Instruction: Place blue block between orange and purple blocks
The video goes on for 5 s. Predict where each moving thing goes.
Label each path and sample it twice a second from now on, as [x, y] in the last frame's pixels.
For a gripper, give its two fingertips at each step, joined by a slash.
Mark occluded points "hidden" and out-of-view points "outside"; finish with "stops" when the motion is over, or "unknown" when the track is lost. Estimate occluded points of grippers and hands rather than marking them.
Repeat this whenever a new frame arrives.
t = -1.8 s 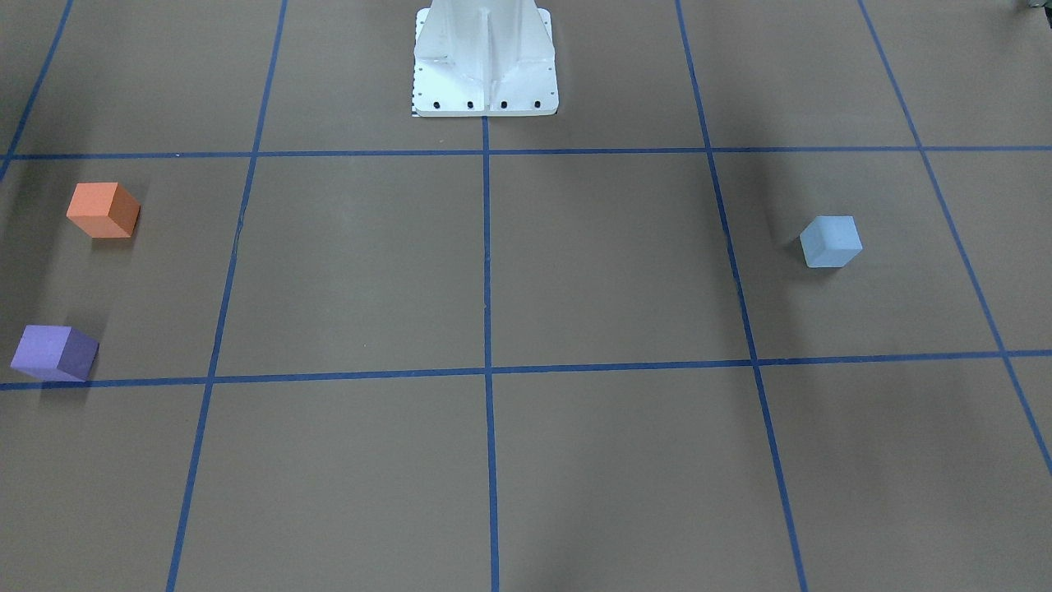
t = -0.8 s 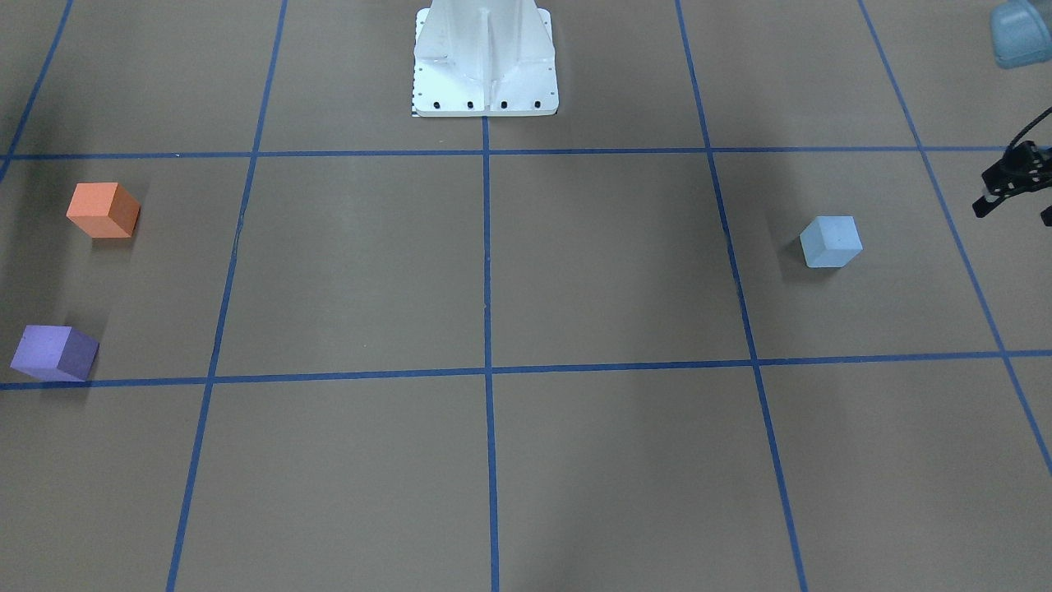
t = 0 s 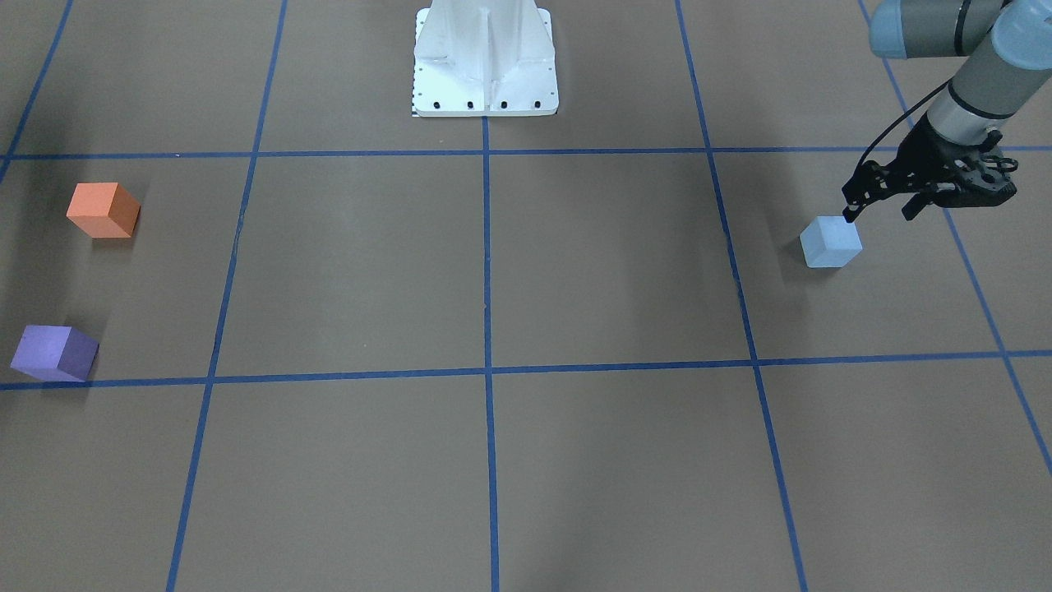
light blue block: [830, 242] [830, 242] [830, 242] [826, 231] [821, 217] [750, 230] [629, 263] [516, 294] [498, 291] [487, 289] [487, 289]
robot's left gripper: [904, 219]/[849, 221] [881, 231]/[827, 232] [868, 239]/[815, 240] [852, 243]/[804, 244] [842, 216]/[812, 217] [780, 225]/[747, 227] [616, 260]/[580, 261] [534, 292]/[500, 289] [511, 290]/[479, 285] [517, 286]/[463, 281] [525, 281]/[463, 275]

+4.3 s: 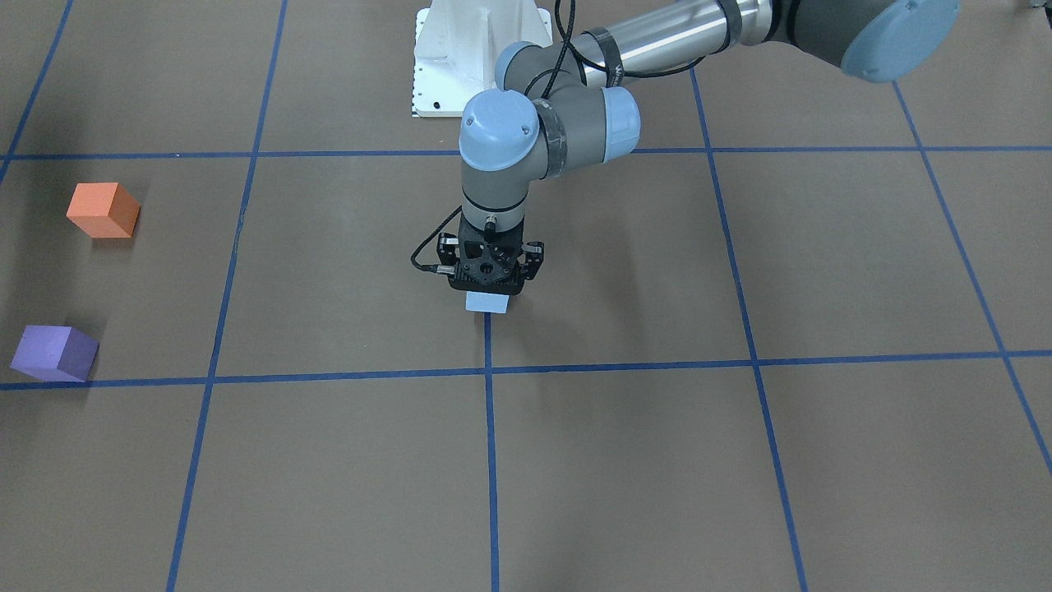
light blue block: [487, 289] [487, 289] [487, 289] [487, 289] [487, 289] [487, 289] [487, 289] [487, 289] [484, 288] [454, 280] [293, 248]
robot's left gripper: [509, 287]/[471, 283] [515, 283]/[457, 277] [560, 280]/[494, 275] [714, 277]/[646, 270] [909, 274]/[835, 264] [978, 271]/[901, 260] stops
robot's right gripper: outside outside outside [231, 179]/[142, 183] [463, 253]/[391, 256] [527, 287]/[464, 286] [521, 290]/[461, 287] [513, 293]/[456, 289] [507, 294]/[466, 291] [485, 282]/[448, 279] [320, 250]/[278, 245]

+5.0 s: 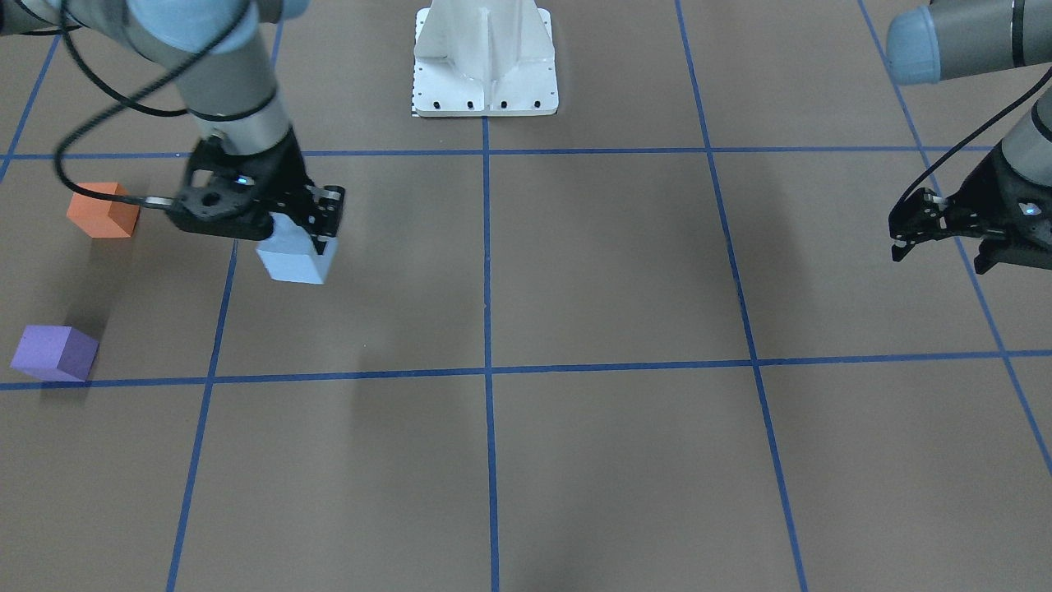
light blue block: [298, 248] [152, 231] [53, 227] [45, 248] [57, 261] [77, 270] [82, 270] stops
robot's left gripper: [974, 269]/[896, 257] [964, 264]/[888, 251] [961, 263]/[886, 250] [960, 265]/[884, 251] [959, 266]/[884, 253] [959, 267]/[884, 253] [959, 267]/[884, 254] [960, 268]/[884, 254] [961, 266]/[885, 251] [1019, 259]/[940, 240] outside/[1047, 207]
robot's right gripper: [326, 251]/[285, 246] [141, 214]/[96, 211] [73, 220]/[31, 219] [62, 244]/[22, 242] [82, 258]/[44, 257] [99, 269]/[62, 268] [101, 272]/[64, 271] [110, 271]/[52, 269] [93, 262]/[24, 261] outside outside

